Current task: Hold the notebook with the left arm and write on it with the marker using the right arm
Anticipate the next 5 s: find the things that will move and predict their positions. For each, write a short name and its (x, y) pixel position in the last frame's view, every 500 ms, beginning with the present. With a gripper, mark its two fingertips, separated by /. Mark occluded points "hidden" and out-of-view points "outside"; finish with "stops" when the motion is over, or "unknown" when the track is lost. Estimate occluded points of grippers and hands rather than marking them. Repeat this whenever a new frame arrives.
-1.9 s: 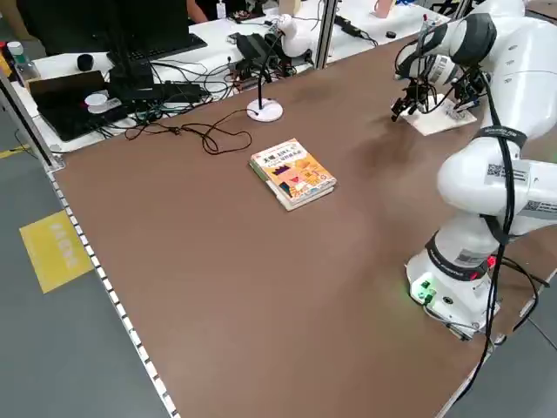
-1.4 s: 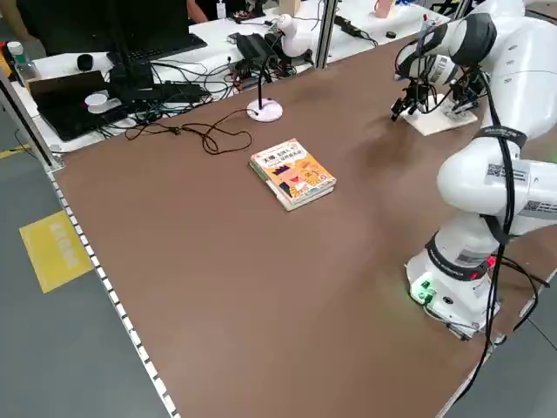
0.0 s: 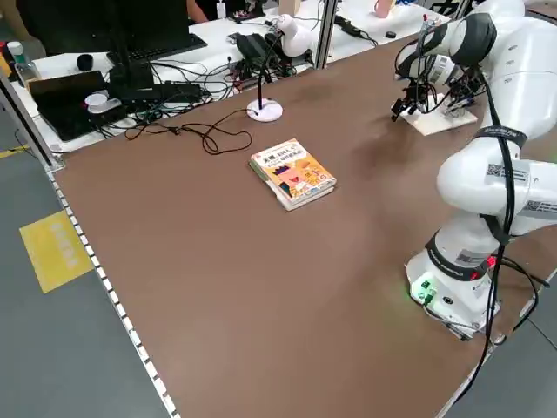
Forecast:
marker pen: (453, 104) hidden hidden hidden hidden hidden (471, 64) (470, 67) (469, 71) stops
left gripper: (393, 120)/(410, 114) (393, 120)/(410, 114) (393, 120)/(410, 114) (393, 120)/(410, 114) (393, 116)/(409, 110) (391, 106)/(408, 101) (390, 96)/(406, 92) (372, 76)/(391, 73) (355, 56)/(375, 53) (338, 36)/(359, 34) (324, 27)/(349, 26)
right gripper: (449, 106)/(454, 102) (460, 87)/(464, 82) (464, 79)/(468, 73) (463, 77)/(468, 72) (464, 75)/(468, 70) (466, 70)/(470, 65) (467, 64)/(472, 60) (466, 67)/(470, 63) (464, 70)/(469, 66) stops

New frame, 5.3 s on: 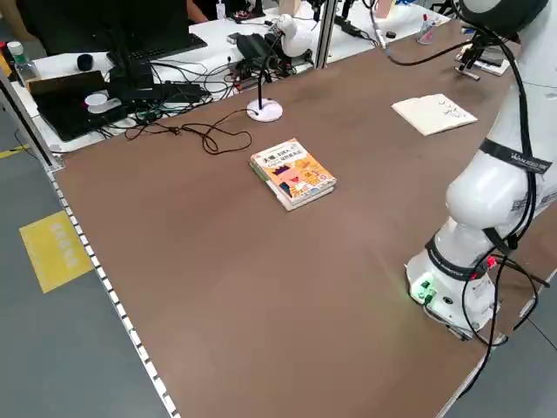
left gripper: (316, 22)/(343, 22) (315, 23)/(342, 24) (312, 26)/(339, 26) (306, 31)/(334, 28) (305, 32)/(336, 28) (314, 27)/(345, 24) (322, 22)/(354, 19) stops
right gripper: (460, 72)/(467, 68) (459, 61)/(468, 56) (458, 54)/(469, 50) outside outside outside outside outside outside outside outside

